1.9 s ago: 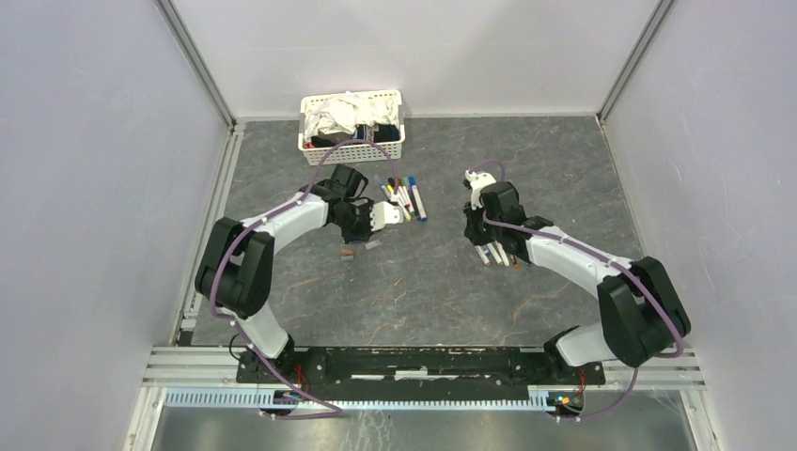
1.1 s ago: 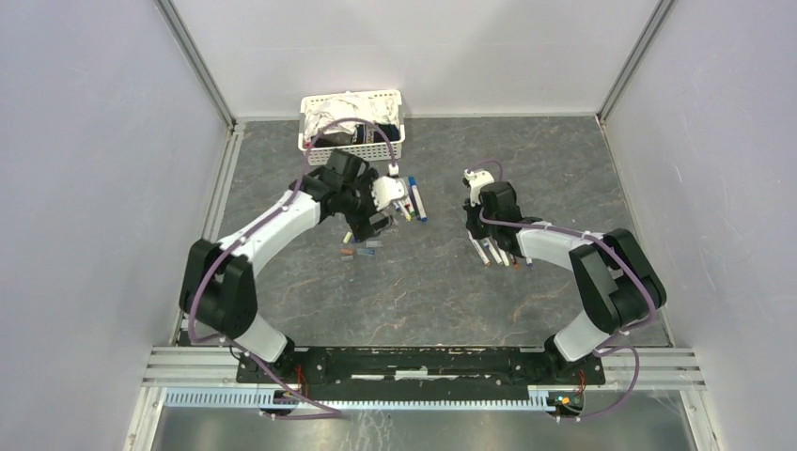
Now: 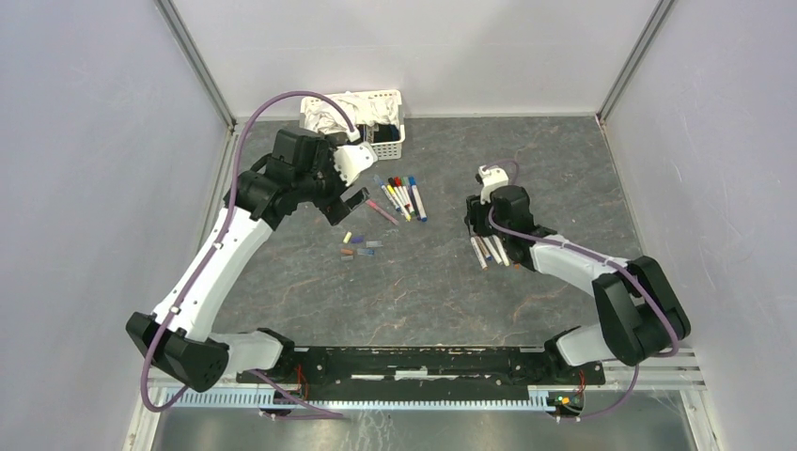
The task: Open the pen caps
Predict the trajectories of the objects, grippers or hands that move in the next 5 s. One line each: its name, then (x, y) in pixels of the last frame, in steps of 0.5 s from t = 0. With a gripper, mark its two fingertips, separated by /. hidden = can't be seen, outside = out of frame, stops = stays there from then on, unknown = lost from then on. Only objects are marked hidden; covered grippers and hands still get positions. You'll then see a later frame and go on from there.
thick white marker with blue ends: (417, 198) (417, 198) (422, 199) (426, 203) (415, 231) (395, 266) (388, 263) (389, 260) (392, 259) (423, 261) (464, 255)
blue marker cap: (412, 182) (412, 182) (414, 183) (415, 188) (398, 218) (372, 255) hidden hidden hidden hidden hidden
robot's left gripper: (333, 172)/(354, 205) (325, 175)/(348, 207) (327, 182)/(349, 214) (338, 189)/(357, 221) (354, 216)/(356, 253) (365, 239)/(357, 264) (371, 258)/(369, 261) (372, 253)/(370, 259) (371, 252)/(369, 255) (359, 235)/(358, 239) (356, 230)/(356, 233)
robot's right gripper: (465, 219)/(480, 214) (420, 192)/(430, 187) (418, 199)/(426, 195) (435, 203)/(435, 203) (410, 243)/(410, 243) (391, 264)/(391, 264) (385, 263)/(386, 262) (369, 268)/(370, 267) (372, 267)/(372, 266) (407, 270)/(409, 269) (449, 248)/(452, 247)

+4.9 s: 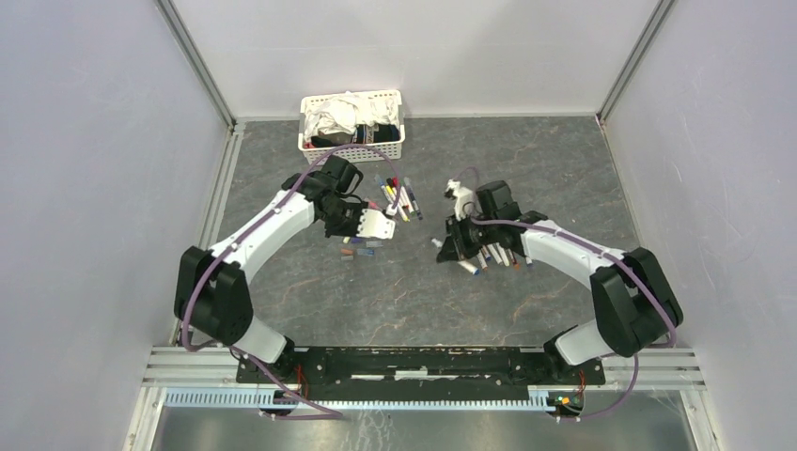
thick white marker with blue ends: (457, 257) (510, 244) (516, 245) (511, 244) (523, 247) (522, 244) (519, 241) hidden hidden (519, 240) (519, 240)
thin dark blue pen: (412, 199) (412, 199) (412, 199) (412, 199) (412, 199) (412, 199) (412, 199) (412, 199) (415, 198) (421, 202) (414, 231)
translucent grey pen cap: (406, 183) (406, 183) hidden (406, 183) (406, 183) (406, 183) (406, 183) (406, 183) (406, 183) (409, 186) (398, 216)
robot's left gripper: (352, 230)/(351, 233) (366, 234)/(366, 239) (371, 204)/(379, 232) (354, 163)/(371, 195) (350, 170)/(368, 201) (348, 174)/(366, 204) (314, 158)/(340, 184) (318, 184)/(341, 209) (318, 189)/(342, 215) (325, 205)/(344, 232) (355, 206)/(358, 241)
robot's right gripper: (438, 258)/(440, 257) (499, 225)/(502, 225) (510, 231)/(514, 231) (506, 231)/(515, 231) (502, 232)/(510, 231) (503, 233)/(510, 233) (436, 189)/(444, 186) (414, 192)/(418, 190) (412, 197)/(418, 195) (425, 206)/(425, 206) (410, 229)/(410, 229)

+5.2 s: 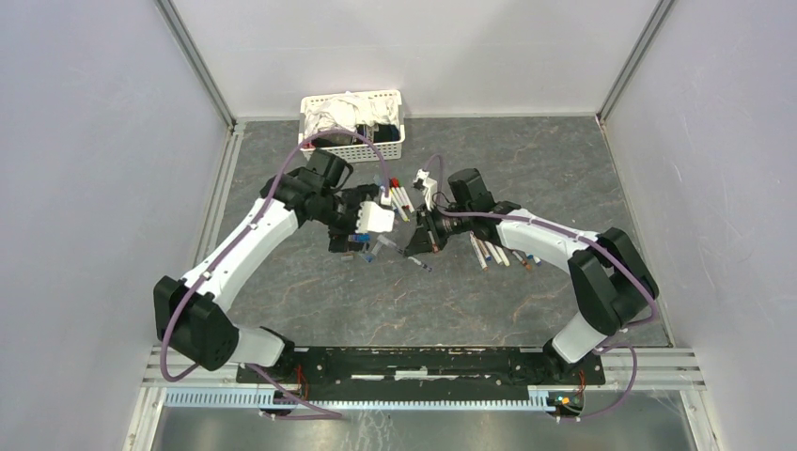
thin dark blue pen: (405, 253) (399, 254) (401, 252) (405, 250) (451, 261) (497, 247) (508, 249) (501, 255) stops
translucent grey pen cap: (385, 240) hidden hidden hidden hidden hidden hidden (364, 222) stops
robot's left gripper: (369, 212)/(363, 248) (380, 241)/(373, 257) (376, 247)/(375, 249) (375, 245)/(375, 247) (345, 225)/(344, 226) (362, 229)/(364, 237) (360, 186)/(374, 215) (336, 164)/(358, 192) (328, 175)/(349, 203) (328, 177)/(351, 202) (322, 181)/(347, 205)
robot's right gripper: (405, 252)/(405, 252) (397, 253)/(397, 253) (388, 259)/(390, 257) (387, 265)/(387, 264) (433, 275)/(434, 275) (485, 238)/(486, 238) (499, 243)/(501, 242) (498, 243)/(504, 242) (490, 215)/(497, 214) (414, 193)/(421, 190) (408, 195)/(412, 193)

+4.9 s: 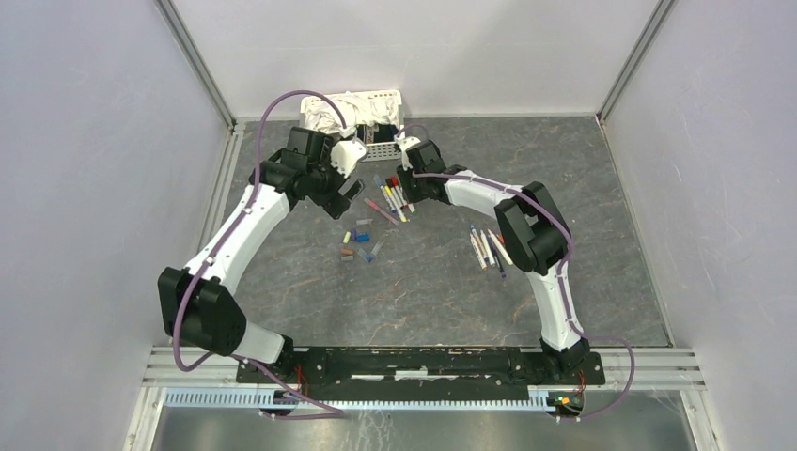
white marker with green tip: (406, 196) (411, 202) (415, 216) (414, 259) (401, 272) (396, 264) (395, 261) (396, 260) (404, 266) (449, 291) (488, 242)
green marker cap: (401, 183) (403, 191) (404, 205) (398, 246) hidden hidden hidden hidden hidden hidden hidden
robot's left gripper: (323, 182)/(347, 206) (327, 184)/(351, 208) (354, 205)/(369, 234) (364, 212)/(368, 251) (386, 248)/(376, 281) (381, 261)/(381, 262) (381, 259)/(380, 260) (378, 253)/(374, 262) (375, 256)/(373, 259) (347, 229)/(346, 232) (369, 222)/(369, 224)
robot's right gripper: (406, 196)/(411, 194) (412, 197)/(416, 195) (418, 214)/(418, 214) (409, 275)/(409, 275) (401, 268)/(401, 268) (395, 262)/(395, 262) (378, 269)/(382, 265) (380, 271)/(381, 270) (383, 271)/(383, 270) (433, 305)/(434, 304) (472, 237)/(474, 236)

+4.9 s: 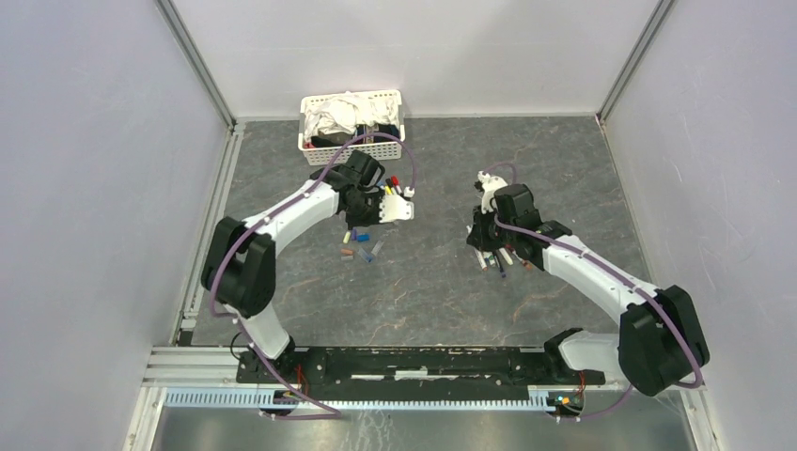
white marker with green tip: (486, 242) (502, 247) (507, 248) (507, 248) (507, 248) (507, 248) hidden (507, 248) stops
white marker with red tip: (400, 192) (400, 192) (400, 192) (400, 192) (400, 192) (400, 192) (405, 192) (423, 218) (403, 242) (396, 249) (395, 253)
red marker cap: (395, 181) (395, 181) (395, 181) (395, 181) (395, 181) (395, 181) (397, 182) (415, 208) (390, 233) (381, 243) (379, 247)
robot's left gripper: (368, 222)/(368, 224) (370, 213)/(373, 228) (352, 154)/(371, 185) (319, 147)/(346, 173) (321, 170)/(346, 197) (324, 192)/(346, 218) (324, 194)/(346, 220) (336, 203)/(351, 234) (369, 218)/(371, 250) (379, 245)/(379, 249) (376, 251)/(376, 255)
robot's right gripper: (470, 240)/(471, 239) (492, 232)/(494, 232) (496, 239)/(506, 238) (476, 209)/(491, 206) (414, 191)/(421, 188) (399, 186)/(407, 183) (403, 185)/(406, 184) (421, 212)/(421, 212) (392, 241)/(392, 241) (386, 245)/(386, 244) (381, 254)/(381, 254)

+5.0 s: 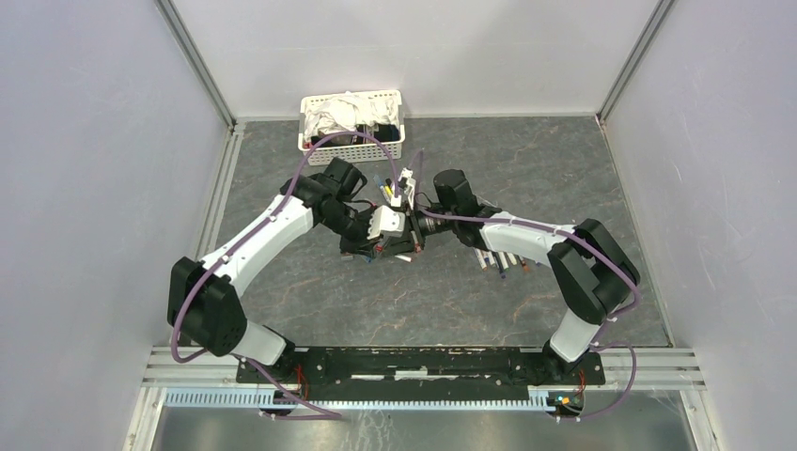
white marker with red tip: (394, 254) (410, 242) (431, 247) (464, 264) (501, 250) (504, 249) (506, 249) (506, 249) hidden hidden hidden
red marker cap: (379, 248) (393, 236) (386, 231) hidden hidden (364, 229) stops
robot's left gripper: (376, 251)/(376, 255) (389, 236)/(388, 240) (383, 231)/(382, 234) (337, 233)/(336, 237) (356, 230)/(357, 235) (352, 187)/(364, 217) (313, 160)/(336, 188) (311, 172)/(335, 197) (318, 187)/(340, 213) (318, 196)/(339, 221) (317, 198)/(338, 223)
robot's right gripper: (381, 254)/(381, 254) (401, 241)/(401, 241) (418, 243)/(418, 243) (452, 260)/(452, 260) (494, 241)/(494, 241) (497, 237)/(500, 236) (493, 232)/(503, 231) (419, 189)/(426, 186) (398, 188)/(404, 185) (395, 184)/(399, 183) (411, 196)/(415, 194)

